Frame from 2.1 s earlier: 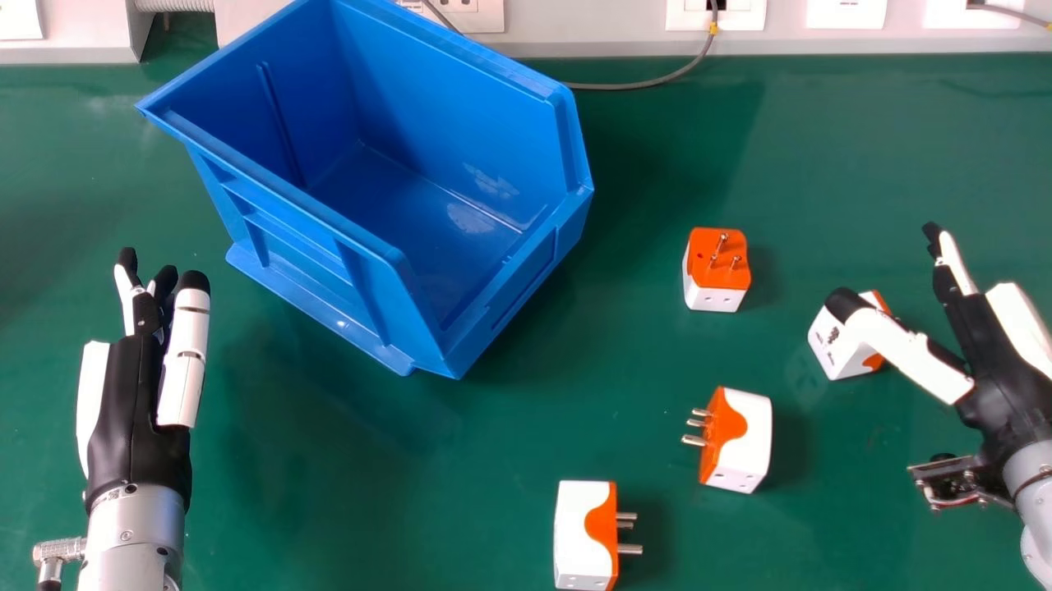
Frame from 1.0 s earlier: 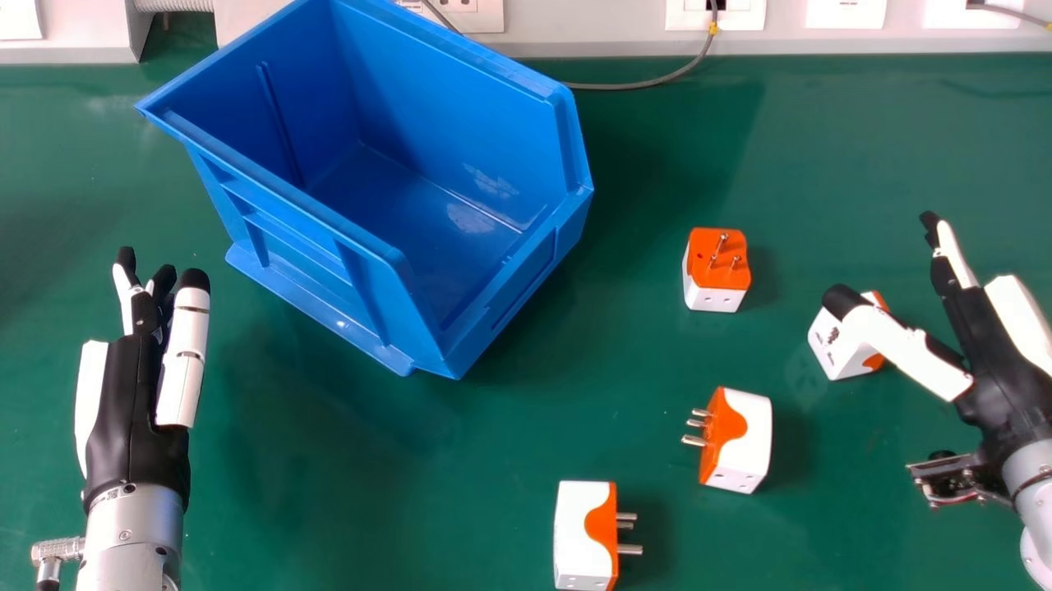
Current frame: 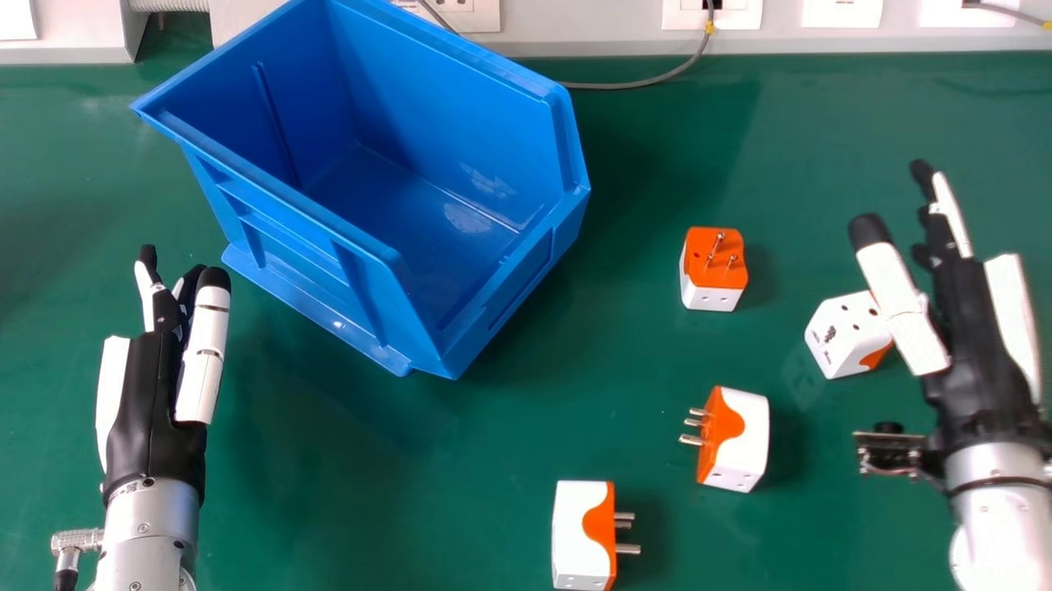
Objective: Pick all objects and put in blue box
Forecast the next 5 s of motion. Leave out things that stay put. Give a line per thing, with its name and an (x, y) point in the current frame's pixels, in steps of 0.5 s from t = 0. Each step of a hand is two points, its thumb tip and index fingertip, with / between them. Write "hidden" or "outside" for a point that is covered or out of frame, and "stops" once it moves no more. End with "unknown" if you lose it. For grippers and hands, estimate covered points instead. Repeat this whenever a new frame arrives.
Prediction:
right robot hand: (863, 222)/(919, 166) (837, 254)/(911, 200) (810, 291)/(904, 231) (795, 313)/(912, 246) (782, 334)/(919, 261) (781, 348)/(923, 277) (780, 362)/(926, 294) (778, 362)/(924, 296) (777, 352)/(920, 290) (778, 345)/(919, 285) (785, 341)/(922, 283)

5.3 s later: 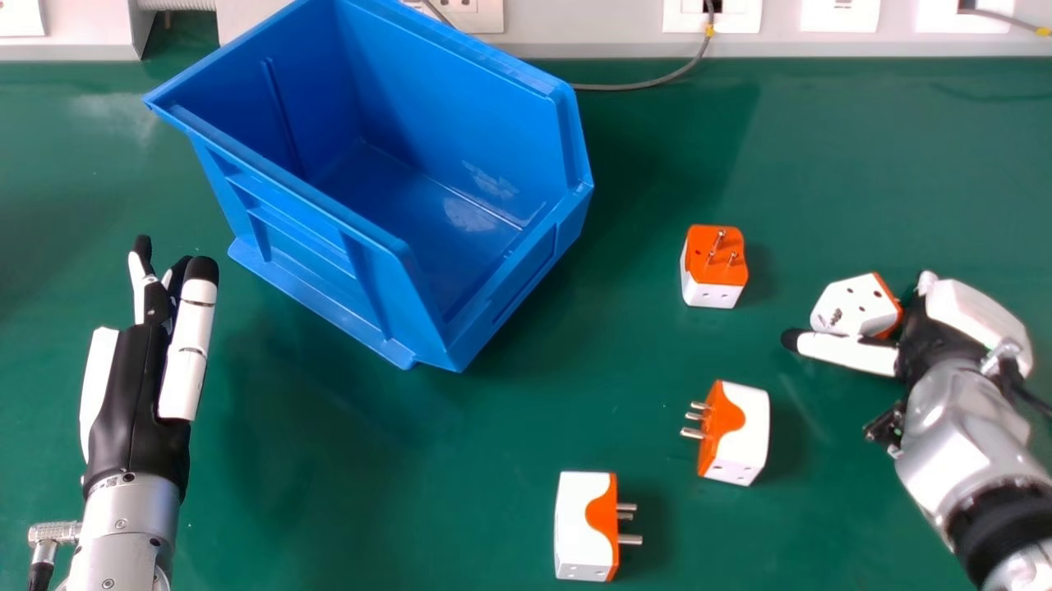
white and orange plug adapter: (856, 315) (848, 315) (844, 311) (844, 307) (855, 307) (873, 299) (882, 303) (889, 305) (883, 312) (828, 346) (823, 319)
right robot hand: (789, 338)/(924, 282) (771, 341)/(911, 278) (769, 343)/(906, 277) (776, 341)/(904, 277) (801, 321)/(911, 274) (828, 307)/(914, 273) (845, 326)/(921, 274) (858, 341)/(927, 274) (851, 351)/(919, 279) (789, 384)/(858, 314) (780, 361)/(850, 285)

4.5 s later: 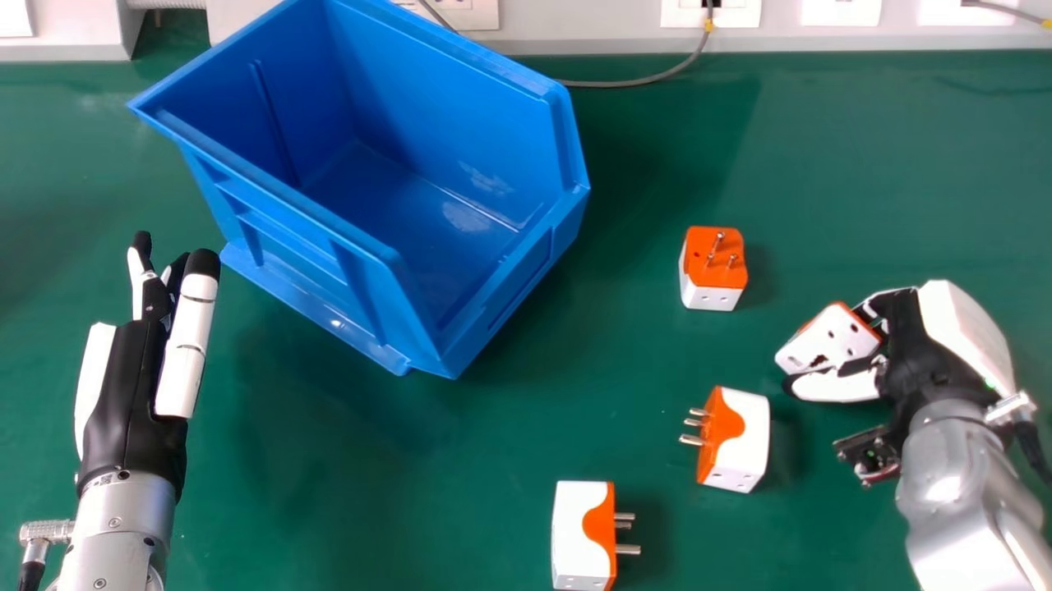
white and orange plug adapter: (828, 346) (823, 319) (805, 295) (764, 279) (669, 212) (599, 188) (529, 164) (474, 149) (440, 155) (427, 156) (424, 156)
left robot hand: (204, 256)/(143, 236) (202, 257)/(141, 239) (201, 258)/(138, 241) (201, 253)/(140, 236) (204, 251)/(141, 233) (207, 251)/(145, 234) (210, 250)/(149, 234) (212, 250)/(151, 235) (220, 250)/(156, 235) (230, 250)/(166, 235) (239, 248)/(173, 235)
right robot hand: (789, 384)/(858, 314) (780, 361)/(850, 285) (763, 343)/(827, 259) (725, 332)/(778, 240) (634, 271)/(681, 166) (569, 252)/(610, 138) (503, 233)/(540, 110) (454, 222)/(485, 92) (432, 227)/(444, 98) (423, 226)/(432, 100) (421, 224)/(428, 101)

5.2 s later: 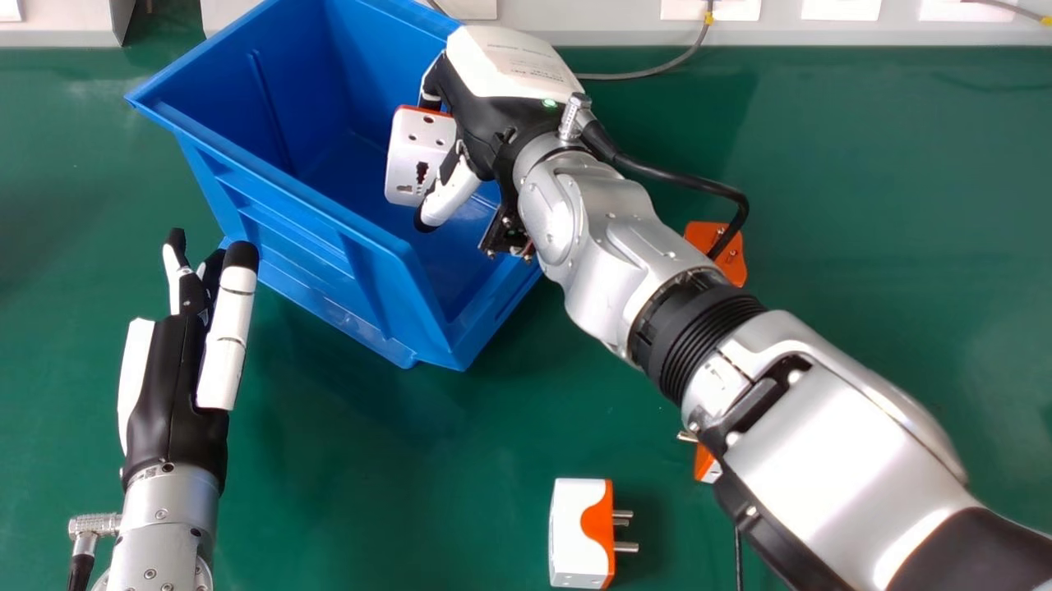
white and orange plug adapter: (422, 156) (401, 159) (428, 215) (444, 248) stops
left robot hand: (243, 248)/(176, 235) (245, 248)/(178, 233) (249, 247)/(181, 232) (252, 243)/(183, 228) (249, 239)/(180, 224) (243, 239)/(175, 225) (237, 241)/(169, 227) (229, 240)/(161, 226) (218, 242)/(152, 229) stops
right robot hand: (421, 223)/(427, 102) (404, 223)/(399, 108) (387, 216)/(387, 54) (372, 190)/(392, 11) (417, 153)/(478, 0) (520, 130)/(620, 0) (628, 154)/(751, 0) (680, 268)/(787, 62) (703, 420)/(774, 218) (701, 475)/(754, 297) (691, 476)/(734, 323)

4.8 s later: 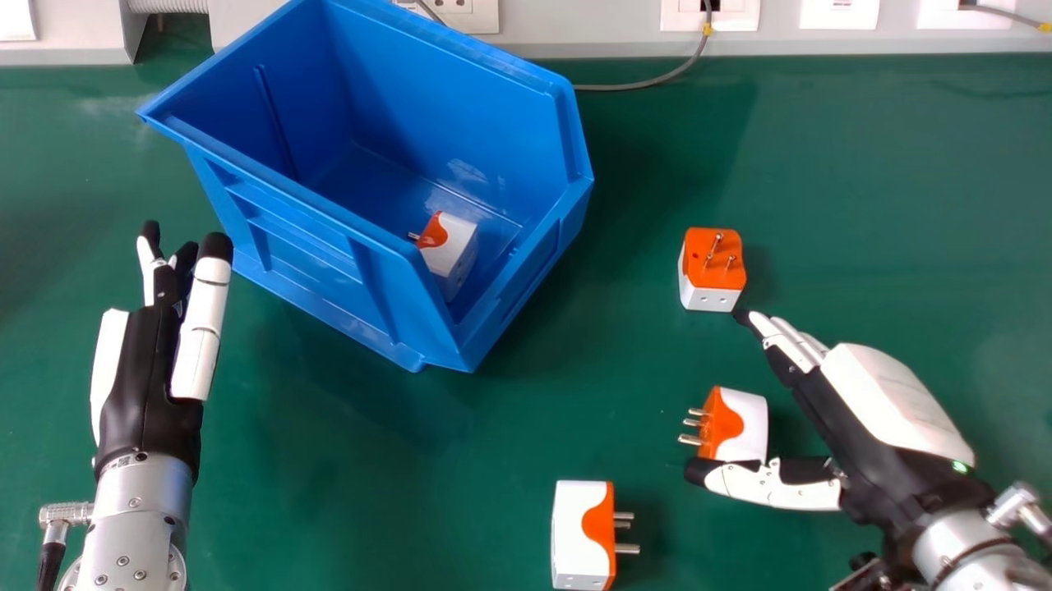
white and orange plug adapter: (731, 438) (731, 438) (729, 437) (724, 434) (723, 434) (723, 435) (723, 434) (722, 428) (720, 412) (727, 422) (730, 432)
left robot hand: (217, 240)/(151, 227) (213, 236)/(148, 223) (210, 232)/(146, 220) (208, 229)/(144, 218) (207, 227)/(143, 216) (207, 225)/(142, 213) (208, 222)/(142, 210) (208, 220)/(142, 209) stops
right robot hand: (690, 469)/(738, 314) (692, 485)/(728, 337) (693, 493)/(718, 350) (693, 490)/(709, 349) (700, 492)/(703, 354) (711, 500)/(702, 365) (720, 500)/(701, 370) (723, 487)/(703, 368) (723, 468)/(707, 360) (753, 479)/(715, 368) (756, 494)/(720, 378)

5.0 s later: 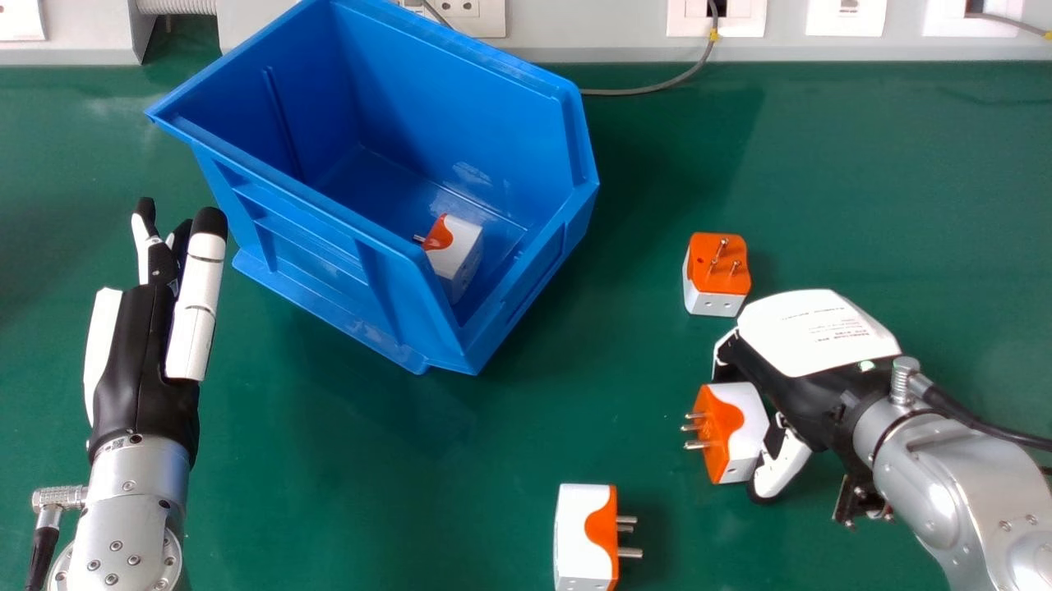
white and orange plug adapter: (444, 248) (444, 248) (444, 248) (444, 248) (444, 248) (444, 248) (444, 248) (444, 248) (444, 248) (444, 248) (468, 235)
white and orange plug adapter: (730, 432) (730, 468) (743, 494) (736, 440) (709, 351) (644, 243) (537, 128) (430, 106) (416, 136) (411, 169) (368, 171)
right robot hand: (756, 494)/(720, 378) (758, 530)/(722, 410) (759, 560)/(741, 433) (746, 511)/(735, 379) (715, 424)/(714, 287) (648, 321)/(647, 178) (541, 206)/(538, 61) (443, 174)/(435, 43) (432, 197)/(422, 79) (413, 194)/(408, 77) (373, 176)/(404, 7)

